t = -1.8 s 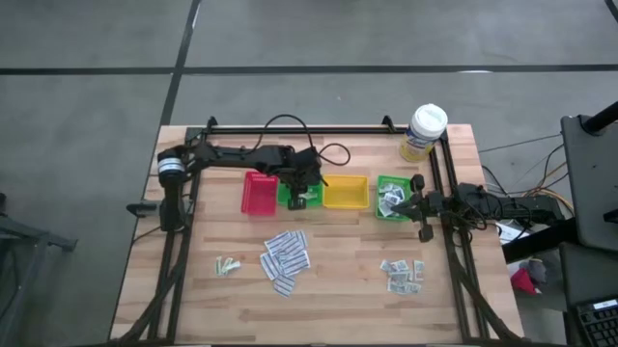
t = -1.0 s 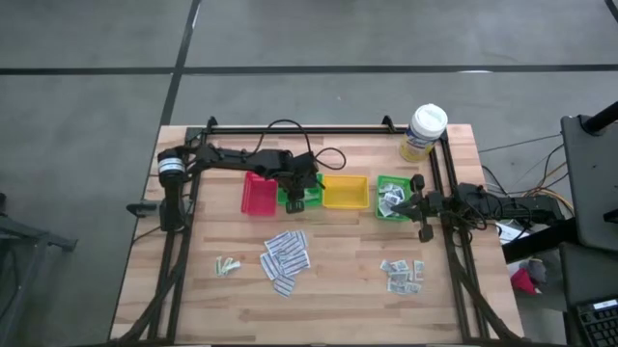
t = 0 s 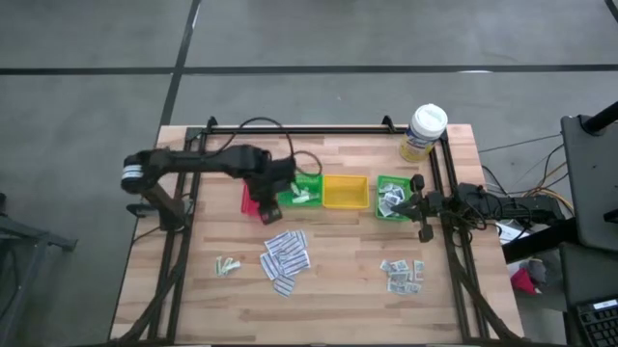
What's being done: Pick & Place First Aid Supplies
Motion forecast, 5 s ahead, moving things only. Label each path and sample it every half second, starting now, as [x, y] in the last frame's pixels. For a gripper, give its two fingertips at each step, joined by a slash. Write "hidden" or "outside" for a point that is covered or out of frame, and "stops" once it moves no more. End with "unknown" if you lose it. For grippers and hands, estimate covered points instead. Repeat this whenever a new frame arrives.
robot's left gripper: [268, 201]/[271, 209] [244, 236]/[249, 245] [223, 251]/[231, 256] [220, 257]/[229, 260] [221, 261]/[230, 263] [219, 262]/[228, 265] [216, 262]/[223, 264] [218, 263]/[221, 264] [219, 263]/[219, 263] [233, 255]/[233, 255] [284, 229]/[284, 229]

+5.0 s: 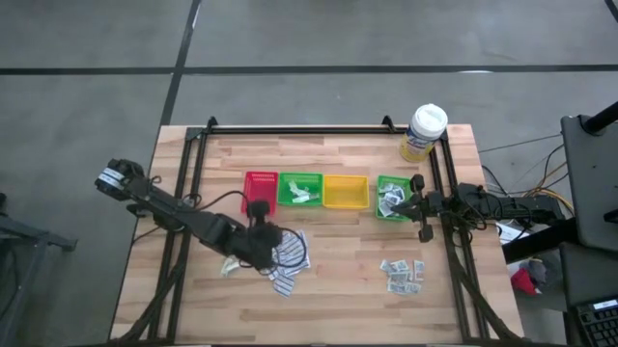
robot's left gripper: [284, 229]/[284, 229] [290, 183]/[290, 183] [301, 170]/[301, 170] [309, 179]/[309, 179] [307, 187]/[307, 187] [306, 188]/[306, 188] [305, 186]/[305, 191] [299, 173]/[299, 182] [261, 199]/[266, 206] [244, 231]/[250, 239] [243, 263]/[248, 271]

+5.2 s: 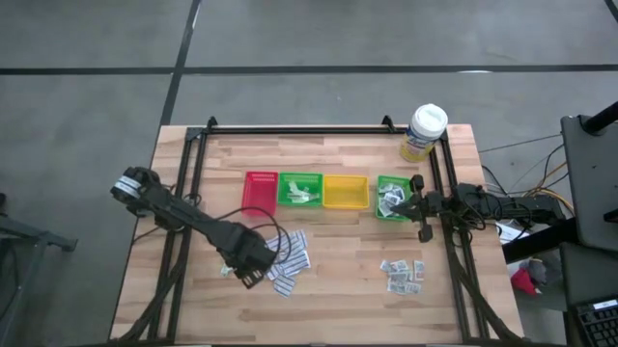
robot's left gripper: [240, 264]/[245, 271] [240, 267]/[245, 274] [238, 264]/[243, 272] [238, 264]/[243, 271] [239, 265]/[244, 272] [239, 266]/[243, 274] [240, 268]/[243, 272] [241, 269]/[241, 269] [255, 262]/[255, 262] [287, 218]/[287, 218] [293, 185]/[293, 185]

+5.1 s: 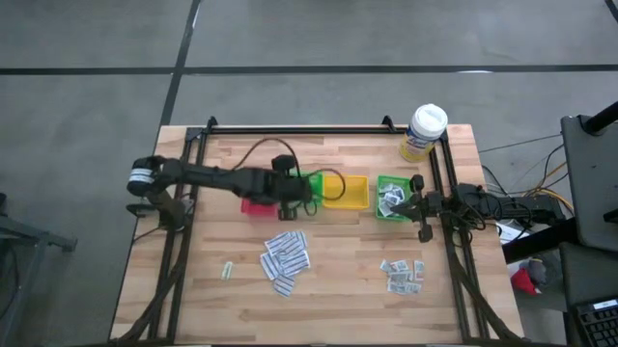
robot's left gripper: [296, 182]/[296, 182] [303, 180]/[303, 180] [307, 186]/[307, 186] [311, 186]/[311, 186] [308, 184]/[309, 190] [294, 177]/[295, 186] [264, 211]/[269, 219] [237, 233]/[243, 241] [229, 256]/[237, 261] [225, 261]/[233, 266] [228, 264]/[235, 268]

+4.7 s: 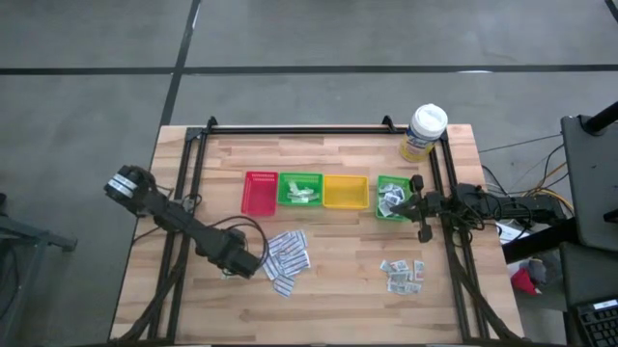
robot's left gripper: [228, 264]/[236, 268] [228, 264]/[236, 268] [229, 264]/[237, 268] [226, 262]/[234, 266] [226, 263]/[234, 267] [227, 263]/[234, 268] [228, 263]/[232, 266] [229, 263]/[233, 265] [229, 263]/[232, 264] [240, 255]/[242, 257] [254, 248]/[256, 249]

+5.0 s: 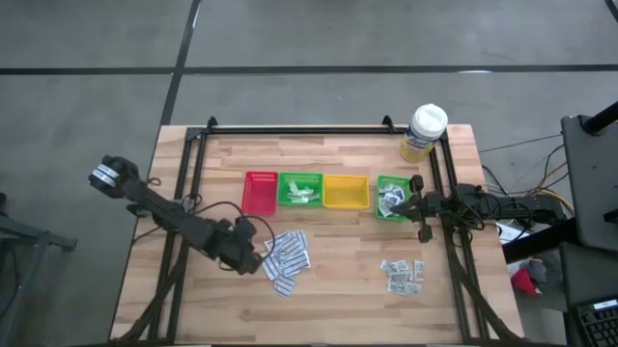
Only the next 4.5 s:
robot's left gripper: [254, 248]/[256, 249] [281, 227]/[282, 229] [289, 192]/[290, 195] [300, 176]/[301, 178] [311, 178]/[311, 180] [309, 188]/[309, 190] [309, 187]/[308, 190] [291, 181]/[292, 190] [274, 194]/[277, 204] [261, 223]/[266, 232]

